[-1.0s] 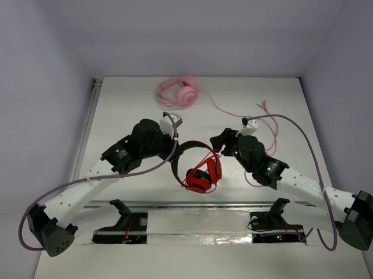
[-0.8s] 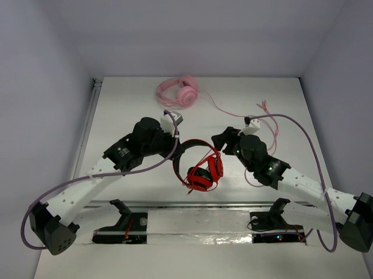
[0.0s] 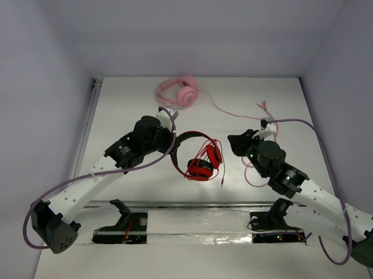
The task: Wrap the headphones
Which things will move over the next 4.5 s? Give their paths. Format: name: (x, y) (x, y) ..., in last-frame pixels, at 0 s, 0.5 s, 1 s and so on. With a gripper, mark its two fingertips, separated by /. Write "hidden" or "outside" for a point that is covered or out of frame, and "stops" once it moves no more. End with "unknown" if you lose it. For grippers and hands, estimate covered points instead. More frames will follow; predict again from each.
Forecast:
red headphones: (199, 157) (199, 157) (199, 159) (200, 159) (200, 157) (197, 155) (193, 157) (190, 157) stops
robot's left gripper: (178, 143)/(179, 143) (179, 142)/(180, 142) (181, 144)/(181, 144) (182, 143)/(182, 144) (181, 142)/(182, 142) (174, 148)/(175, 148) (169, 153)/(169, 153) (169, 154)/(169, 154) (150, 148)/(169, 143) (132, 127)/(152, 121)
robot's right gripper: (230, 134)/(232, 135) (229, 137)/(234, 137) (216, 145)/(223, 142) (209, 149)/(216, 146) (211, 148)/(211, 148) (203, 159)/(204, 159) (199, 170)/(205, 171) (208, 171)/(214, 172) (219, 154)/(219, 154) (255, 126)/(268, 129)

